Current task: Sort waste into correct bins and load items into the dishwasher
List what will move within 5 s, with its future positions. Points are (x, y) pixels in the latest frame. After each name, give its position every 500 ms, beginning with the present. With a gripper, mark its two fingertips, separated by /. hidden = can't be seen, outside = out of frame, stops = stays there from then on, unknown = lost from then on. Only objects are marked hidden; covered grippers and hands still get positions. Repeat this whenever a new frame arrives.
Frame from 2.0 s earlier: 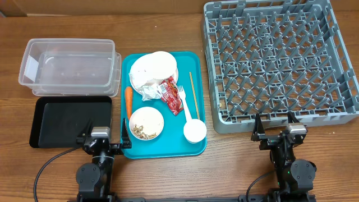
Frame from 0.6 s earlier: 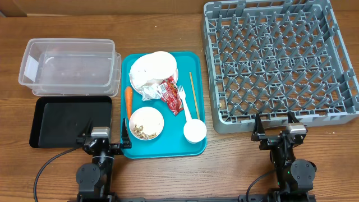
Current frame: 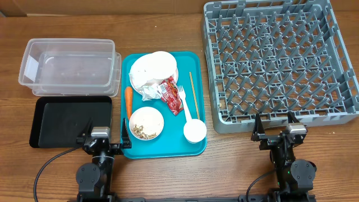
robot's left gripper: (93, 119)/(123, 119) (93, 119)/(123, 119) (93, 119)/(124, 119) (103, 117)/(133, 122) (105, 108)/(137, 117) (128, 112)/(152, 118) (136, 110)/(157, 111) (145, 94)/(171, 97) (147, 86)/(175, 87) (150, 98)/(168, 98) (145, 103)/(162, 98)

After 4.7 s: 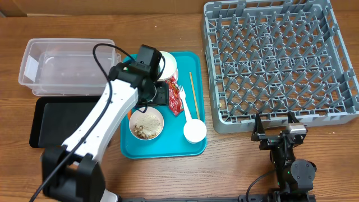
crumpled white paper ball: hidden hidden hidden hidden hidden hidden hidden (69, 67) (62, 64) (62, 68) (63, 72)
robot's left gripper: (148, 102)/(166, 100) (147, 100)/(161, 95) (143, 98)/(156, 94) (148, 94)/(152, 92) (147, 94)/(147, 94) (144, 74)/(145, 74) (110, 63)/(110, 63) (62, 65)/(62, 65) (61, 61)/(61, 61) (64, 70)/(65, 69) (56, 74)/(64, 70)

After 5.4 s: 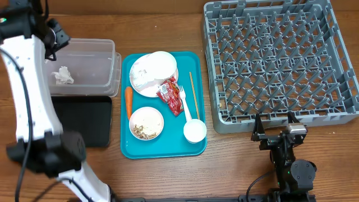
robot's left gripper: (53, 48)/(63, 42) (110, 66)/(128, 63) (159, 79)/(178, 77) (171, 85)/(193, 82) (168, 85)/(187, 80) (166, 91)/(185, 87) (166, 92)/(183, 88) (166, 92)/(181, 89) (170, 92)/(176, 90) (173, 91)/(173, 91) (171, 95)/(171, 95)

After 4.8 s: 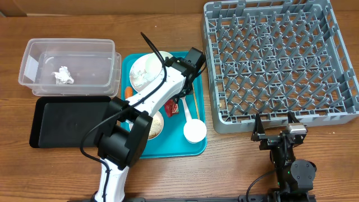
red snack wrapper: (171, 99) (170, 93) (125, 73) (94, 76) (83, 79) (82, 74) (86, 73) (88, 75) (87, 72) stops
robot's left gripper: (173, 92)/(173, 92) (171, 81)/(171, 81) (119, 56)/(119, 56) (90, 61)/(90, 61) (81, 70)/(82, 70) (78, 58)/(78, 57) (80, 62)/(82, 60) (81, 68)/(86, 63) (64, 63)/(82, 48) (98, 73)/(117, 65) (136, 73)/(160, 73)

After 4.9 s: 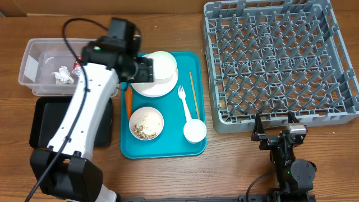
robot's left gripper: (131, 75)/(153, 74) (138, 73)/(162, 75) (136, 78)/(159, 82) (135, 76)/(157, 80) (134, 74)/(157, 81) (134, 72)/(156, 79) (134, 75)/(156, 84) (127, 80)/(150, 88) (130, 80)/(147, 86) (136, 81)/(142, 84) (138, 82)/(140, 83)

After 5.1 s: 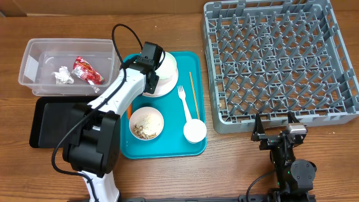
robot's left gripper: (139, 82)/(139, 82) (138, 85)/(138, 85) (136, 65)/(136, 65) (109, 52)/(109, 52) (66, 60)/(66, 60) (68, 74)/(77, 70) (56, 75)/(83, 63) (51, 59)/(81, 44) (70, 77)/(101, 64) (97, 95)/(128, 87) (115, 112)/(143, 107)

